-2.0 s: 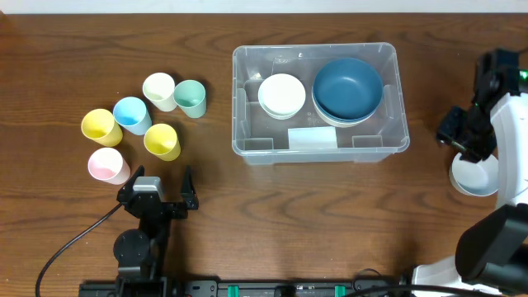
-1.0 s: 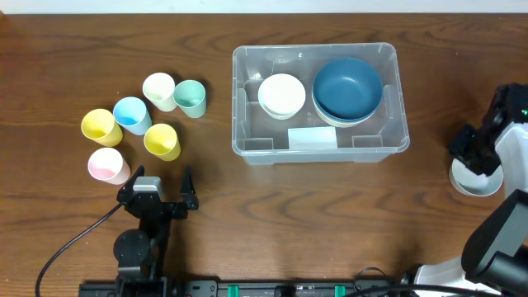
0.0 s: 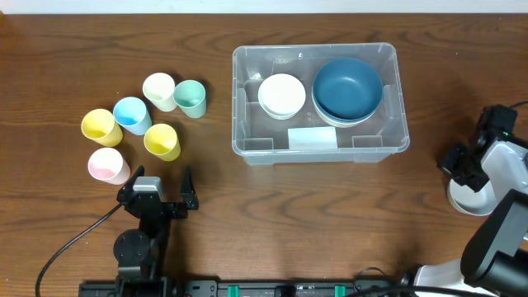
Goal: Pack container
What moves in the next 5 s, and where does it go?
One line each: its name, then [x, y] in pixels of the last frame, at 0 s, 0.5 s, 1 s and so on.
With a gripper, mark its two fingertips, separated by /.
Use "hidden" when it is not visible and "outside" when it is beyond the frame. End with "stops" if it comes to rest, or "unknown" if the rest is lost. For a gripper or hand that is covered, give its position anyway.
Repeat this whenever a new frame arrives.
small pale grey bowl: [473, 194] [487, 144] [445, 96] [356, 87] [284, 80] [283, 82] [281, 93] stops
robot's right gripper: [456, 176]/[456, 176] [468, 138]/[468, 138] [374, 56]/[374, 56] [271, 91]/[271, 91] [260, 91]/[260, 91] [261, 94]/[261, 94] [259, 102]/[270, 95] [261, 94]/[273, 87] [414, 69]/[433, 72] [508, 108]/[523, 118] [516, 134]/outside

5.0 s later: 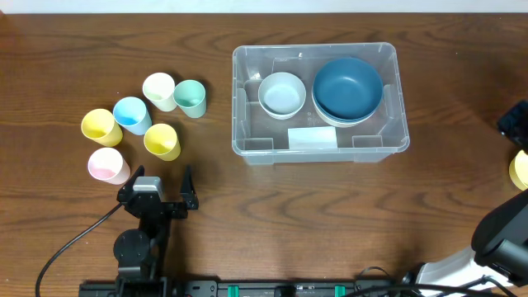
small yellow bowl: [526, 170] [526, 170] [526, 176] [526, 182] [494, 138] [455, 82] [346, 26] hidden [282, 87] [282, 91] [281, 92]
robot's right gripper: [516, 134]/outside outside [516, 156]/outside [522, 169]/[522, 169] [446, 124]/[446, 124] [432, 63]/[432, 63] [308, 40]/[308, 40] [264, 79]/[264, 79] [260, 97]/[260, 97] [261, 98]/[261, 98] [259, 104]/[269, 97]

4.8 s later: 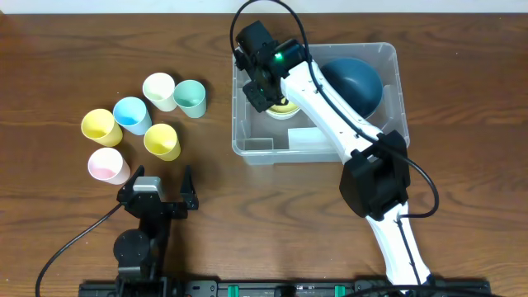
robot's left gripper: [144, 166]/[187, 166] [144, 166]/[187, 166] [144, 166]/[187, 166] [144, 166]/[187, 166] [145, 166]/[188, 166] [154, 171]/[197, 175] [160, 159]/[201, 158] [166, 127]/[206, 127] [136, 148]/[163, 126] [134, 160]/[153, 141] [140, 164]/[154, 154]
robot's right gripper: [260, 103]/[268, 97] [257, 97]/[271, 89] [428, 25]/[468, 30] [480, 83]/[520, 113] [476, 117]/[511, 147] stops

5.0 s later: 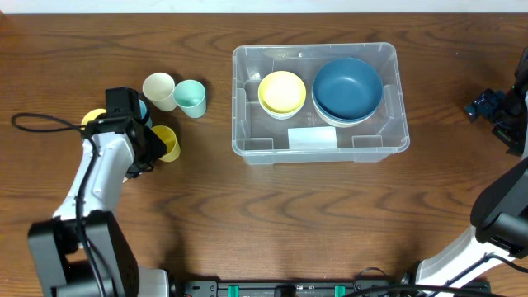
yellow cup: [163, 144] [161, 152] [177, 124] [252, 98] [300, 101] [298, 117] [299, 125] [303, 126] [306, 125] stops
robot's left gripper: [140, 164]/[154, 154] [152, 163]/[153, 163] [170, 125]/[170, 124] [245, 92]/[246, 92] [289, 98]/[290, 98] [284, 114]/[285, 115] [288, 121]/[288, 122] [291, 124]/[291, 124] [288, 121]/[297, 124] [284, 120]/[301, 124] [281, 99]/[301, 103]

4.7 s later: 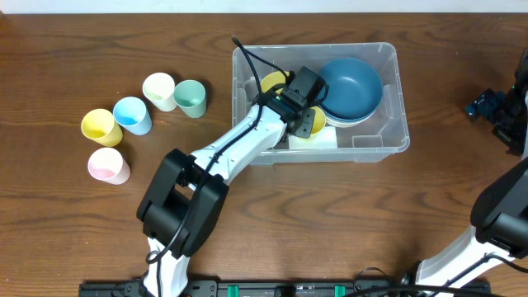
mint green cup: [191, 98] [191, 98] [191, 98] [191, 98] [191, 98] [192, 98] [200, 95] [203, 75] [269, 89] [295, 104] [307, 116]
robot's left gripper: [285, 116]/[304, 121] [259, 84]/[281, 87] [183, 75]/[205, 71] [168, 101]/[185, 90] [179, 107]/[194, 94] [181, 114]/[195, 101] [188, 109]/[189, 108] [186, 81]/[187, 81] [261, 86]/[262, 86] [292, 110]/[293, 110] [288, 106]/[292, 106]

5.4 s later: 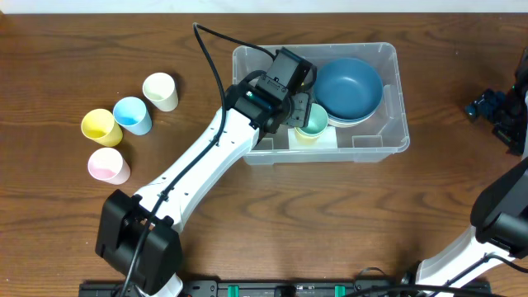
cream white cup: [161, 92] [161, 92] [161, 92] [161, 92] [160, 92] [161, 87] [206, 69] [290, 103] [308, 112] [310, 115] [312, 118]
robot's left gripper: [278, 100]/[305, 106] [205, 69]/[233, 67] [148, 76]/[172, 68] [123, 84]/[145, 73] [140, 89]/[147, 86] [145, 89]/[145, 89] [199, 63]/[200, 63] [285, 99]/[286, 99] [295, 101]/[295, 102] [284, 95]/[307, 102] [241, 88]/[267, 92]

